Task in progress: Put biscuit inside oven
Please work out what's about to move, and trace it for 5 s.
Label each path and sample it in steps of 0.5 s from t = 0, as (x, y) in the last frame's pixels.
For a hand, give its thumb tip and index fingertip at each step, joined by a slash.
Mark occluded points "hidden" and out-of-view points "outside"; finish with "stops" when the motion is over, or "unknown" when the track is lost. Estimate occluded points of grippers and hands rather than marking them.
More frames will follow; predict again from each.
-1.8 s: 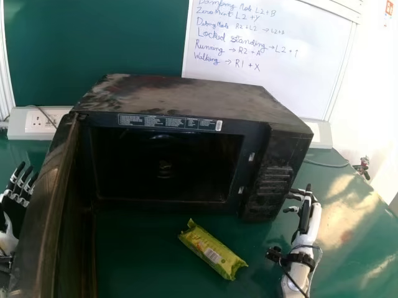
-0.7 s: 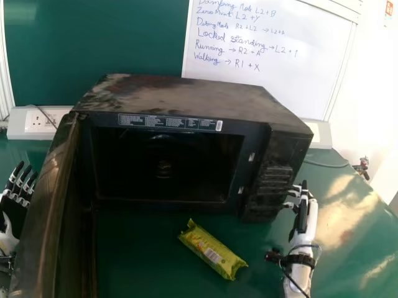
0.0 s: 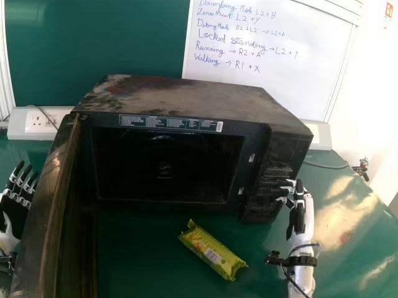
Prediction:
green biscuit packet: (213, 250) (213, 250) (206, 247) stops
right robot hand: (300, 199)/(285, 179) (294, 204)/(284, 177) (235, 218)/(238, 194) (207, 231)/(216, 202) (201, 237)/(212, 206) (195, 245)/(208, 213) (191, 250)/(207, 217) (186, 257)/(201, 221) (180, 265)/(194, 225) (186, 267)/(200, 226) (189, 269)/(202, 228)

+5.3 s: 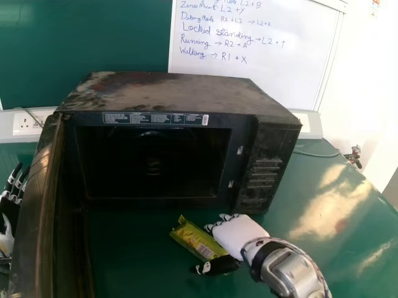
right robot hand: (191, 270)/(203, 228) (187, 270)/(205, 229) (186, 268)/(205, 228) (190, 264)/(205, 231) (193, 260)/(207, 234) (192, 259)/(207, 232) (191, 250)/(206, 226) (196, 232)/(208, 215) (194, 253)/(207, 221) (191, 268)/(206, 227) (189, 269)/(207, 229)

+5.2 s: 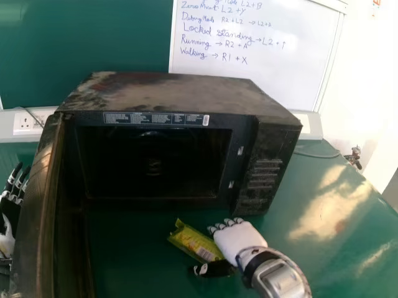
green biscuit packet: (203, 248) (203, 248) (202, 248) (205, 245) (207, 243) (208, 242) (211, 234) (213, 227) (211, 220) (209, 213) (201, 206)
right robot hand: (188, 270)/(207, 230) (184, 269)/(204, 231) (183, 267)/(203, 230) (189, 258)/(205, 229) (194, 252)/(206, 228) (195, 250)/(207, 227) (199, 243)/(210, 218) (202, 237)/(213, 210) (199, 231)/(212, 204) (196, 226)/(211, 197) (188, 220)/(203, 191)

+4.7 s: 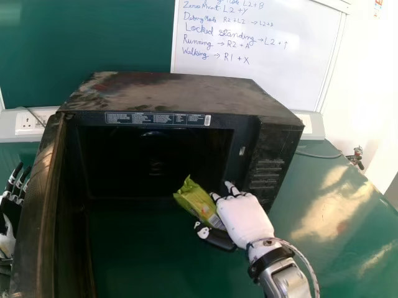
green biscuit packet: (208, 210) (196, 203) (184, 197) (177, 192) (171, 188) (170, 183) (168, 178) (170, 171) (166, 165) (163, 160) (163, 158)
right robot hand: (195, 223)/(210, 195) (183, 217)/(198, 188) (173, 212)/(187, 182) (166, 208)/(179, 179) (161, 203)/(174, 174) (159, 195)/(173, 168) (157, 189)/(171, 164) (160, 180)/(173, 157) (154, 173)/(169, 151) (152, 169)/(165, 146) (152, 166)/(166, 143)

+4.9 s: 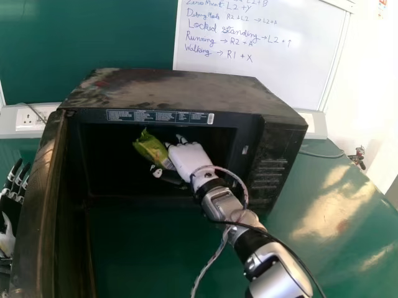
green biscuit packet: (162, 158) (167, 155) (169, 154) (167, 162) (154, 171) stops
right robot hand: (151, 167)/(165, 144) (156, 163)/(170, 140) (157, 162)/(173, 140) (152, 167)/(173, 143) (147, 169)/(170, 138) (145, 170)/(169, 139) (150, 180)/(174, 149) (157, 194)/(180, 158) (163, 210)/(187, 170) (176, 220)/(197, 181) (200, 218)/(213, 185)

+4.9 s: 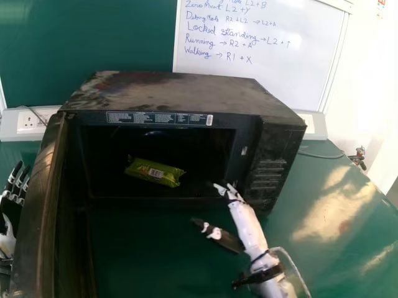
black microwave door: (51, 216) (51, 216) (51, 216) (51, 216) (51, 216) (51, 216) (56, 217) (92, 215) (149, 199) (163, 168) (164, 171)
left robot hand: (0, 208)/(21, 161) (0, 208)/(21, 161) (0, 209)/(21, 162) (0, 209)/(20, 162) (0, 210)/(20, 163) (0, 211)/(24, 163) (0, 211)/(35, 160) (0, 202)/(44, 160) (5, 189)/(58, 164) (12, 186)/(68, 165) (25, 183)/(75, 168)
right robot hand: (192, 220)/(208, 183) (233, 208)/(232, 195) (257, 204)/(247, 202) (286, 207)/(270, 199) (300, 207)/(284, 194) (305, 206)/(290, 191) (304, 206)/(289, 191) stops

